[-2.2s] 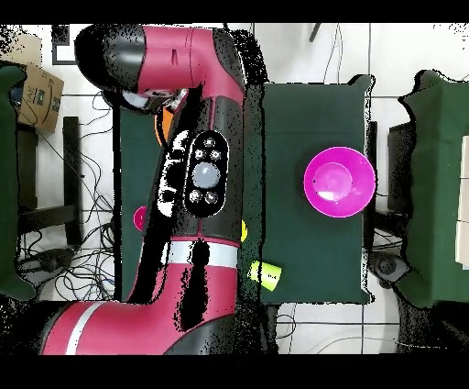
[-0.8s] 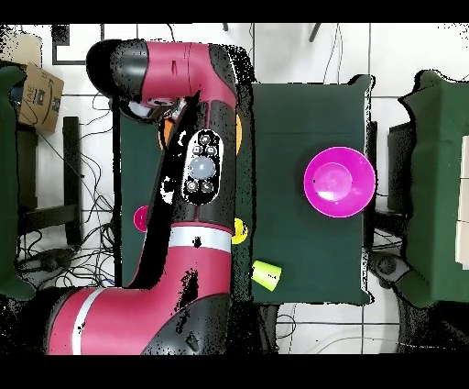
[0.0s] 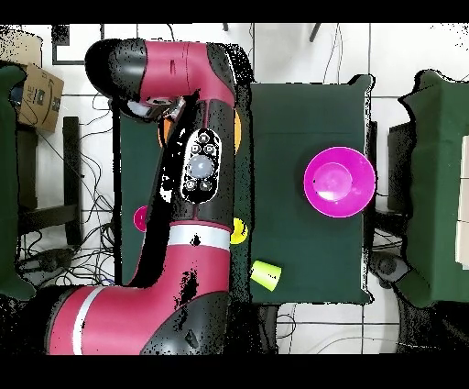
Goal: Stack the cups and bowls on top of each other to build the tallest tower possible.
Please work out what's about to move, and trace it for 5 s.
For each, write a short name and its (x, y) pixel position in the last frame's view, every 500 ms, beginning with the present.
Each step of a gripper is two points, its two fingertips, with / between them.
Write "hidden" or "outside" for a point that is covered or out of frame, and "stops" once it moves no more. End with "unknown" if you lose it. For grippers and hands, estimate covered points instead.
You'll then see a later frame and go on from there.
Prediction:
orange bowl: (199, 130) (196, 122) (194, 117) (195, 120) (196, 124) (193, 123) stops
gripper: (176, 109)/(176, 109) (173, 101)/(173, 101) (170, 92)/(170, 92) (171, 96)/(171, 96) (172, 103)/(172, 103) (168, 109)/(168, 109) (164, 111)/(164, 111) (161, 108)/(172, 113) stops

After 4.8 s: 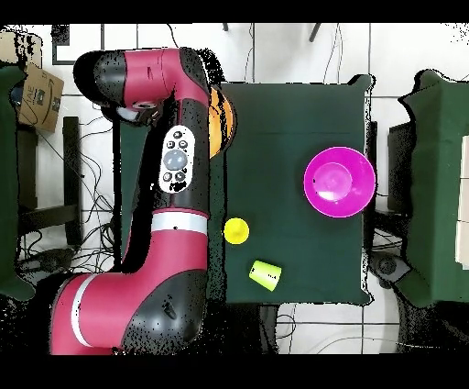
gripper: (162, 108)/(175, 115) (158, 104)/(171, 111) (151, 98)/(165, 106) (146, 93)/(160, 102) (140, 79)/(155, 88) (148, 67)/(165, 78) (195, 69)/(212, 83) (259, 75)/(277, 88) (278, 93)/(295, 104) (282, 105)/(298, 115) (279, 126)/(294, 135)

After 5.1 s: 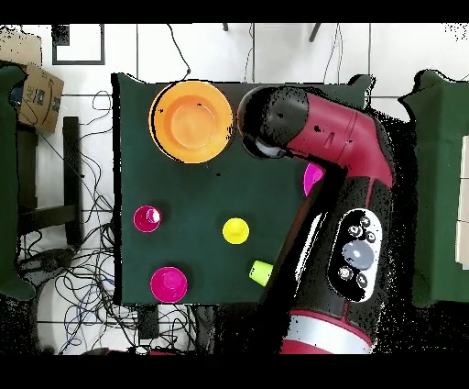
gripper: (277, 128)/(292, 137) (263, 137)/(278, 147) (245, 147)/(261, 156) (235, 155)/(251, 164) (244, 160)/(259, 168) (252, 172)/(267, 179) (241, 183)/(256, 188) (223, 192)/(238, 195) (222, 199)/(238, 202) (225, 197)/(240, 198) (212, 203)/(227, 203)

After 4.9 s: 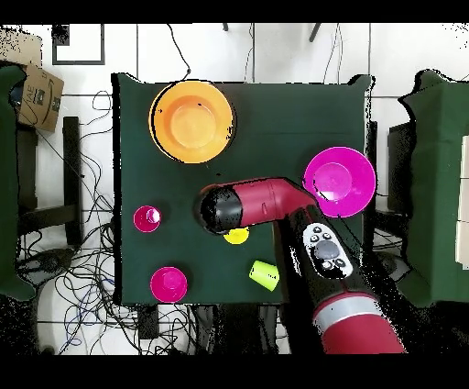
yellow cup: (236, 230) (236, 230) (236, 230) (236, 230) hidden hidden hidden (235, 230) (237, 233) (238, 237) (242, 239)
gripper: (217, 201)/(231, 201) (209, 203)/(224, 203) (213, 201)/(228, 201) (224, 201)/(239, 201) (228, 216)/(243, 217) (222, 227)/(238, 227) (213, 230)/(228, 230) (215, 238)/(229, 237) (224, 247)/(238, 248) (229, 254)/(242, 254) (227, 251)/(240, 251)

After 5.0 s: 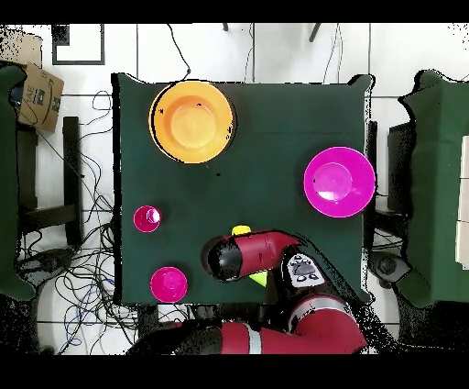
yellow cup: (242, 239) (241, 236) (241, 231) (243, 222) (246, 214) (263, 218) (268, 220) (269, 222) (267, 217) hidden hidden
gripper: (227, 251)/(240, 251) (226, 249)/(240, 249) (225, 243)/(239, 244) (227, 218)/(240, 220) (238, 207)/(247, 209) (251, 212)/(251, 212) (256, 213)/(256, 213) (258, 214)/(258, 214) (260, 214)/(260, 214) (254, 184)/(254, 184) (243, 150)/(243, 150)

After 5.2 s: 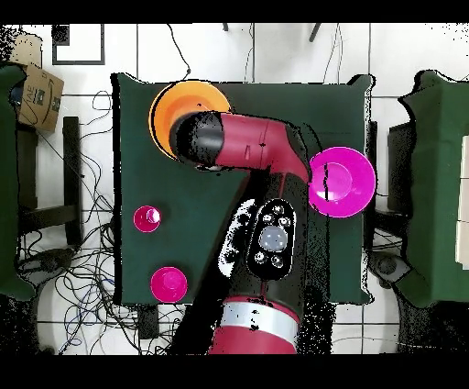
yellow cup: hidden hidden hidden (230, 151) (244, 159) hidden hidden hidden hidden (247, 145) (240, 142)
gripper: (236, 141)/(236, 141) (219, 137)/(219, 137) (219, 139)/(219, 139) (227, 139)/(227, 139) (243, 144)/(243, 144) (256, 150)/(256, 150) (258, 150)/(258, 150) (256, 140)/(256, 140) (253, 130)/(253, 130) (246, 127)/(246, 127) (236, 124)/(236, 124)

